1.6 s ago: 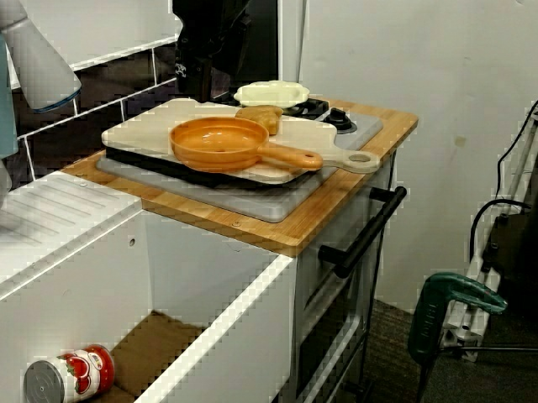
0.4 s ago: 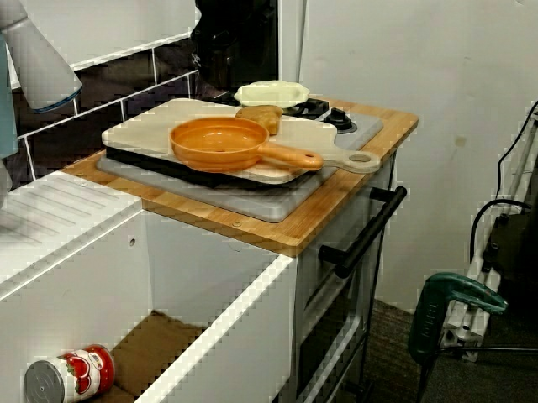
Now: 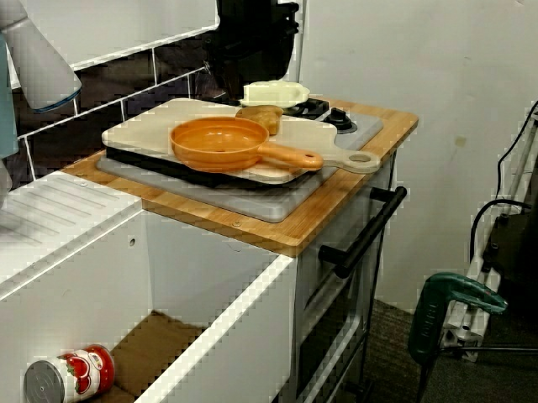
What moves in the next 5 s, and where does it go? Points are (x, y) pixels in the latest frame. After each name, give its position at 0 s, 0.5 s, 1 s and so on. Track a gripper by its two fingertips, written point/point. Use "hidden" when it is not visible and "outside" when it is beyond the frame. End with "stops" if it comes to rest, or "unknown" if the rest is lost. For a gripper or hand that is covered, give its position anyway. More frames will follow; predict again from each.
brown toy chicken drumstick: (260, 119) (260, 119) (260, 119) (260, 119) (260, 119) (260, 119) (260, 119) (260, 119) (259, 119) (256, 120) (249, 105)
black robot gripper: (235, 97)/(276, 80) (240, 101)/(280, 85) (245, 104)/(284, 89) (249, 108)/(287, 94) (249, 112)/(287, 99) (250, 116)/(287, 104) (250, 121)/(287, 108) (250, 128)/(287, 116) (249, 132)/(283, 122) (247, 131)/(275, 123) (242, 117)/(268, 108)

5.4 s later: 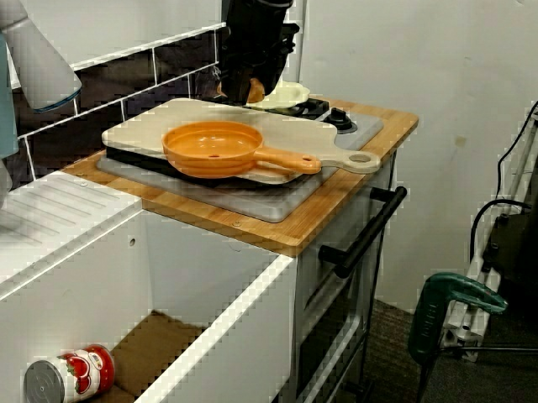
brown toy chicken drumstick: (243, 90) (241, 57) (257, 58) (273, 59) (286, 63) (293, 68) (276, 70) (270, 79) (271, 92) (272, 97) (272, 97)
black robot gripper: (236, 102)/(263, 92) (233, 69)/(259, 60) (248, 70)/(274, 62) (263, 70)/(290, 64) (276, 75)/(303, 68) (283, 79)/(310, 73) (267, 82)/(294, 75) (254, 82)/(285, 74) (244, 80)/(281, 69) (227, 71)/(265, 59) (208, 73)/(247, 60)

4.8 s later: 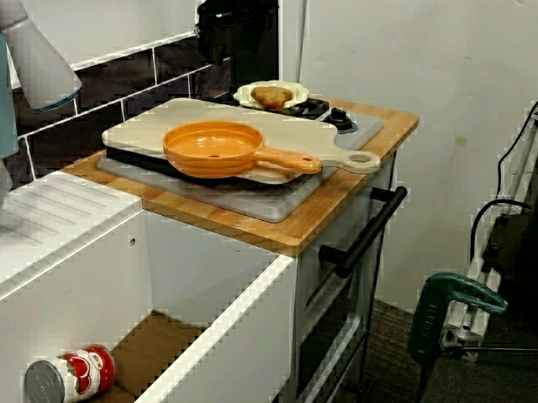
black robot gripper: (214, 64)/(250, 51) (201, 86)/(242, 72) (201, 90)/(243, 76) (205, 89)/(247, 75) (213, 93)/(252, 78) (226, 101)/(261, 88) (232, 109)/(265, 97) (229, 117)/(261, 104) (226, 124)/(256, 110) (224, 131)/(253, 117) (225, 138)/(250, 125)

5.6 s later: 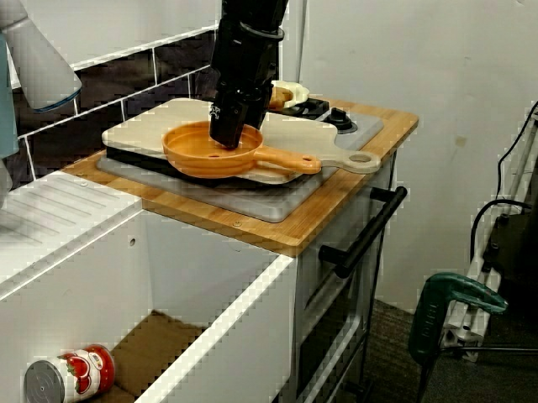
orange frying pan: (233, 150) (219, 137) (205, 124) (202, 114) (207, 105) (211, 108) (215, 112) stops
black robot gripper: (226, 147)/(248, 134) (217, 129)/(236, 117) (207, 111)/(223, 100) (207, 100)/(222, 89) (214, 92)/(227, 82) (210, 93)/(233, 81) (206, 93)/(238, 79) (210, 91)/(246, 76) (218, 87)/(256, 72) (232, 81)/(271, 69) (246, 75)/(286, 65)

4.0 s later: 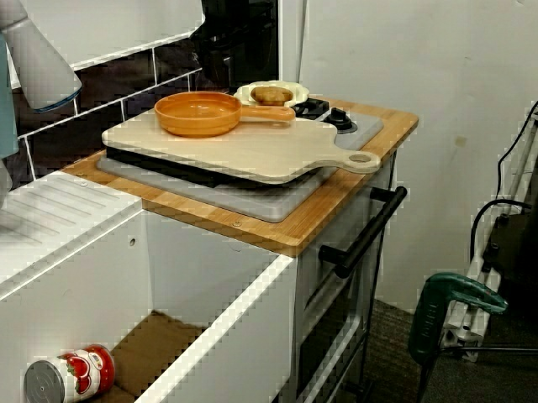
black robot gripper: (218, 87)/(256, 72) (232, 81)/(271, 69) (246, 75)/(286, 65) (258, 71)/(297, 63) (260, 72)/(297, 65) (260, 75)/(298, 67) (260, 78)/(299, 70) (259, 85)/(297, 78) (256, 96)/(294, 90) (254, 104)/(291, 98) (256, 101)/(290, 94)

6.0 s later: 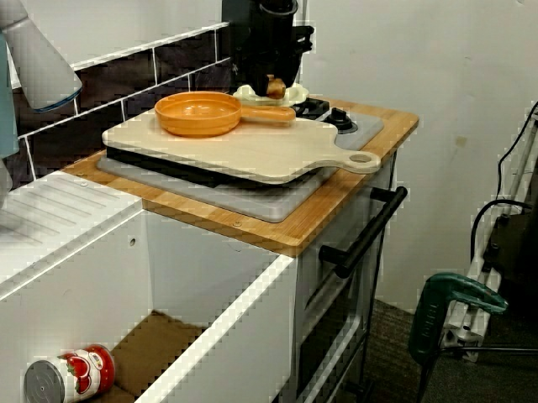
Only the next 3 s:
brown toy chicken drumstick: (269, 86) (254, 67) (233, 56) (203, 58) (196, 71) (202, 78) (203, 81)
black robot gripper: (259, 95)/(287, 86) (244, 75)/(271, 67) (223, 64)/(251, 55) (194, 66)/(223, 57) (187, 77)/(215, 68) (193, 86)/(224, 77) (192, 89)/(224, 81)

